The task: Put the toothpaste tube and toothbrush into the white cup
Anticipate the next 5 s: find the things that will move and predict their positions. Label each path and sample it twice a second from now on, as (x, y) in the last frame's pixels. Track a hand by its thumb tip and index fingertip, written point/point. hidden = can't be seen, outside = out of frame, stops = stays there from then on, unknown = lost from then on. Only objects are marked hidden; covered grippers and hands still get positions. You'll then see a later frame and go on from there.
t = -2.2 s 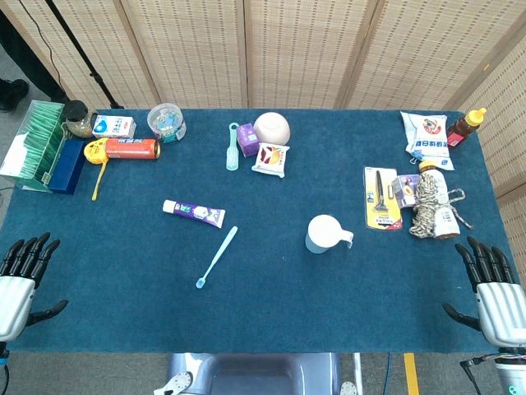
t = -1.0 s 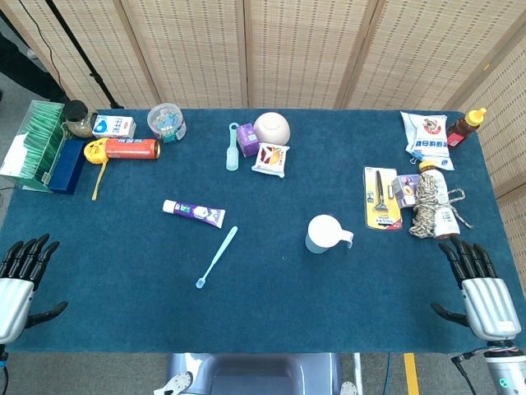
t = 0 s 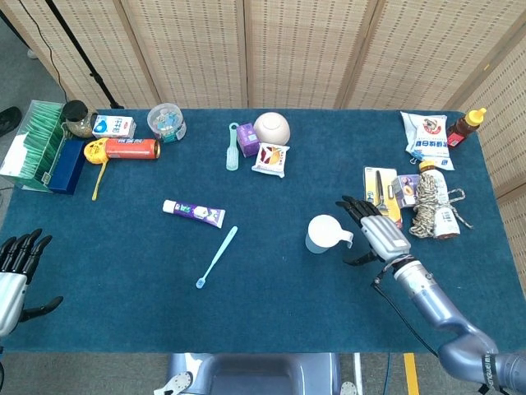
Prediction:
white cup with handle: (325, 234) (325, 234) (322, 234) (299, 234) (273, 242) (252, 253) stops
left robot hand: (62, 297)/(52, 236) (61, 297)/(48, 235) (59, 296)/(47, 235) (60, 297)/(49, 235) (61, 297)/(49, 235) (60, 297)/(48, 235) (61, 297)/(49, 235) (60, 297)/(49, 235) (63, 295)/(54, 233) (79, 287)/(80, 230) (110, 274)/(126, 225)
right robot hand: (344, 262)/(336, 202) (327, 254)/(321, 200) (320, 251)/(314, 210) (297, 252)/(289, 215) (274, 260)/(261, 222) (258, 271)/(241, 234) (253, 272)/(238, 231) (258, 273)/(237, 227) (292, 264)/(270, 208) (365, 259)/(360, 201) (427, 281)/(438, 224)

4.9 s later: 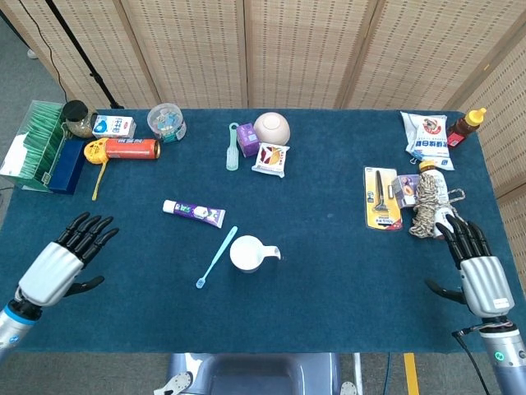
purple toothpaste tube: (194, 212) (194, 212) (194, 212) (194, 212) (194, 212) (194, 213) (205, 208) (226, 219) (247, 236) (261, 241) (263, 243)
left robot hand: (104, 277)/(118, 229) (135, 259)/(155, 211) (177, 234)/(200, 188) (193, 229)/(216, 186) (196, 227)/(216, 191) (196, 223)/(209, 202) (208, 216)/(215, 200) (228, 227)/(229, 210) (249, 248)/(249, 227) (264, 251)/(263, 231) (266, 252)/(268, 233)

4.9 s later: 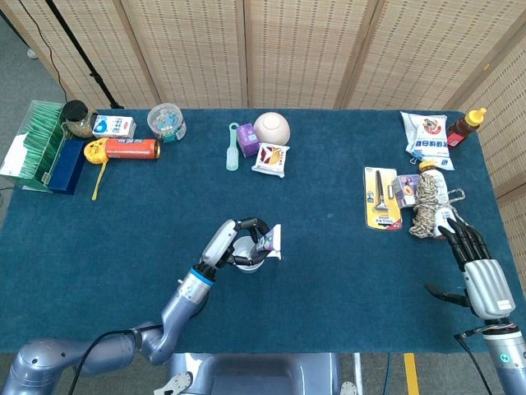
purple toothpaste tube: (264, 243) (261, 243) (255, 246) (245, 252) stops
left robot hand: (267, 253)/(268, 235) (263, 251)/(267, 230) (261, 250)/(263, 232) (254, 243)/(256, 227) (238, 240)/(245, 200) (209, 238)/(225, 201) (200, 238)/(225, 213) (208, 243)/(232, 227) (213, 248)/(233, 237) (219, 252)/(231, 245) (219, 254)/(229, 248)

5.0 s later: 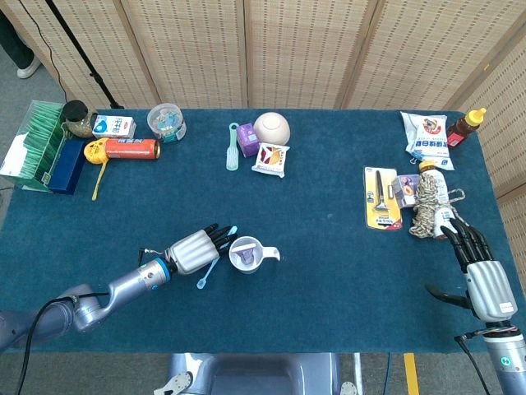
left robot hand: (219, 254)/(229, 248) (205, 249)/(219, 241) (206, 249)/(219, 240) (208, 251)/(223, 242) (211, 253)/(225, 243) (213, 254)/(227, 245) (210, 253)/(225, 244) (210, 253)/(224, 244) (212, 254)/(225, 246) (214, 256)/(225, 249) (210, 254)/(222, 245)

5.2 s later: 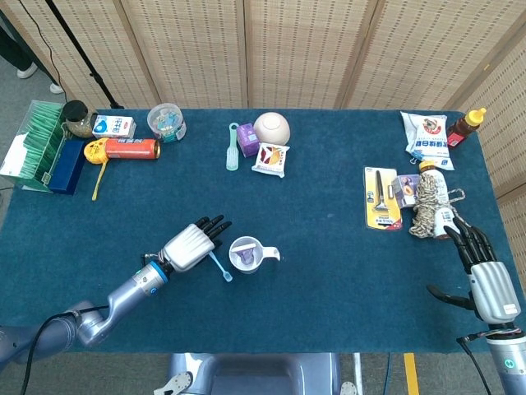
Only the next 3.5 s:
light blue toothbrush: (211, 254) (200, 236) (182, 220) (230, 233) (242, 238) (243, 239) (252, 243) (258, 248)
left robot hand: (209, 253)/(220, 244) (196, 237)/(201, 229) (182, 222)/(184, 214) (229, 243)/(235, 232) (245, 243)/(247, 231) (244, 244)/(246, 231) (246, 243)/(252, 229) (235, 237)/(240, 215)

